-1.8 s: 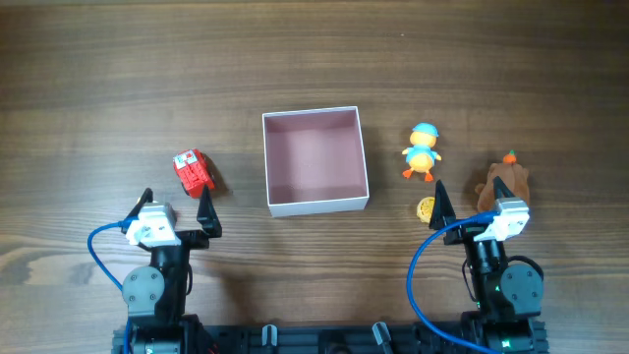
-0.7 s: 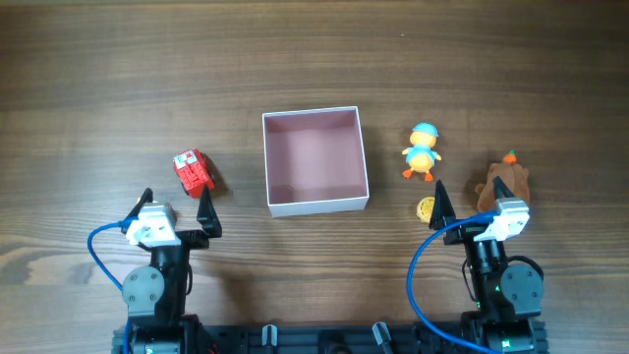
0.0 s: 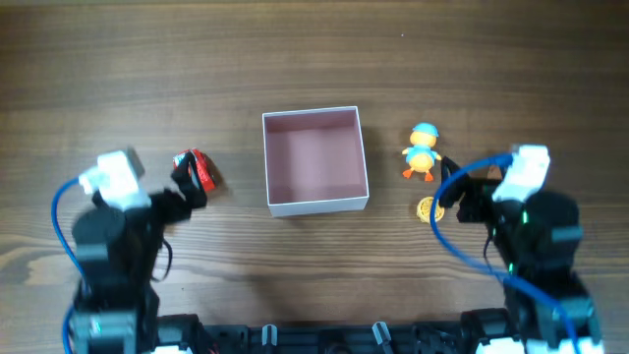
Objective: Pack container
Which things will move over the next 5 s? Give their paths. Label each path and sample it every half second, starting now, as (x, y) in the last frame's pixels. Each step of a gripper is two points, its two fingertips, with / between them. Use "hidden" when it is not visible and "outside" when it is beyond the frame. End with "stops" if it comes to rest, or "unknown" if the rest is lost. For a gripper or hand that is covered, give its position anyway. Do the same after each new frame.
red toy truck: (194, 173) (194, 173) (194, 173) (193, 175) (190, 173) (180, 158) (228, 152) (277, 145) stops
robot's left gripper: (136, 164)/(190, 153) (168, 174)/(212, 153) (175, 182)/(207, 164) (183, 178)/(199, 168) (183, 180)/(199, 171) (168, 160)/(186, 150) (275, 118)/(297, 121) (271, 143)/(289, 145) (266, 139)/(299, 142) (172, 140)/(230, 126) (113, 201)/(161, 166)
robot's right gripper: (445, 159)/(498, 161) (429, 182)/(480, 188) (430, 189)/(480, 195) stops

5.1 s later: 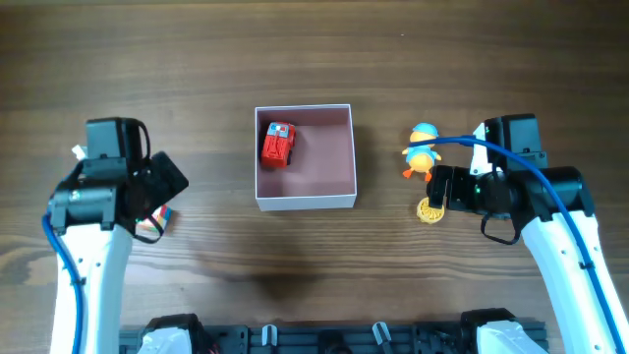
multicolored puzzle cube: (152, 215) (152, 215) (155, 214) (159, 212) hidden hidden hidden (300, 139) stops
robot's left gripper: (123, 210)/(169, 177) (142, 232)/(169, 193) (154, 220)/(167, 201) (159, 185)/(175, 169) (301, 129)/(322, 132) (286, 132)/(323, 136) (283, 125)/(334, 133) (177, 164)/(221, 141) (188, 177)/(230, 155) stops
robot's right gripper: (430, 188)/(480, 195) (430, 190)/(480, 197) (430, 192)/(481, 199) (430, 188)/(480, 195) (430, 187)/(480, 194) (430, 188)/(480, 195) (430, 189)/(480, 195) (423, 190)/(471, 197) (410, 203)/(453, 210) (418, 203)/(443, 207) (419, 205)/(440, 209)

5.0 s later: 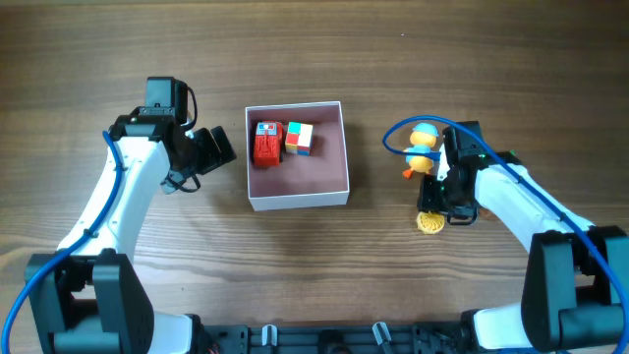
yellow round lattice toy: (430, 220) (431, 222) (429, 212) hidden hidden (321, 130) (321, 130) (321, 130) hidden hidden hidden
toy duck with blue hat: (422, 152) (422, 152) (422, 152) (422, 152) (422, 152) (422, 152) (422, 152) (422, 151) (341, 120) (323, 125) (322, 148)
robot's left gripper: (188, 176)/(230, 155) (188, 176)/(230, 155) (188, 176)/(230, 155) (138, 178)/(176, 146) (133, 179)/(171, 146) stops
robot's right gripper: (419, 205)/(440, 209) (418, 222)/(442, 229) (419, 211)/(439, 218) (331, 111)/(356, 102) (315, 124)/(340, 115) (356, 96)/(409, 93) (408, 151)/(451, 161) (423, 157)/(424, 157) (329, 111)/(330, 111) (323, 129)/(324, 129) (310, 135)/(342, 132)

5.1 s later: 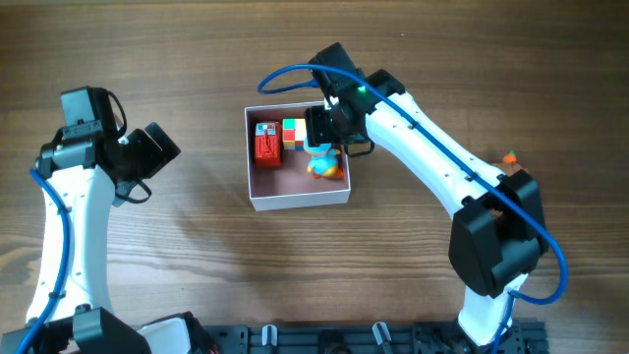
brown plush capybara: (503, 188) (503, 188) (502, 189) (425, 161) (294, 169) (289, 176) stops
robot's left gripper: (134, 181)/(172, 149) (134, 182)/(173, 150) (134, 183)/(173, 151) (134, 185)/(173, 152) (134, 185)/(173, 152) (135, 186)/(173, 153) (135, 187)/(174, 155) (159, 169)/(209, 155) (156, 223)/(211, 219) stops
robot's right gripper: (310, 135)/(342, 132) (407, 97)/(457, 112) (483, 175)/(526, 198) (495, 177)/(498, 179) (306, 166)/(307, 159) (300, 181)/(302, 163) (294, 191)/(305, 146) (424, 103)/(477, 111) (456, 198)/(501, 221) (459, 191)/(498, 218) (461, 173)/(502, 177)

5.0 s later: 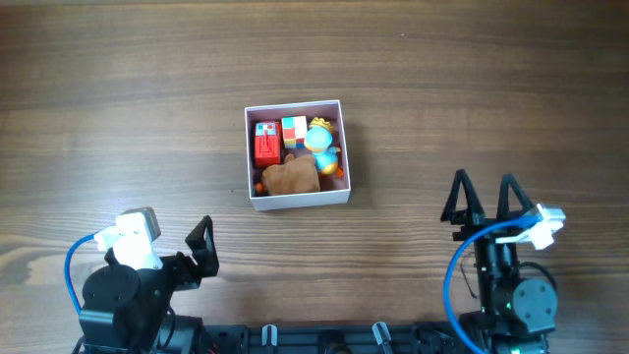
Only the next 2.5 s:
robot's left gripper: (154, 225)/(208, 219) (154, 225)/(208, 219) (154, 225)/(208, 219) (144, 228)/(197, 218) (156, 190)/(204, 185) (156, 190)/(205, 186)
robot's right gripper: (461, 173)/(502, 177) (438, 182)/(489, 179) stops

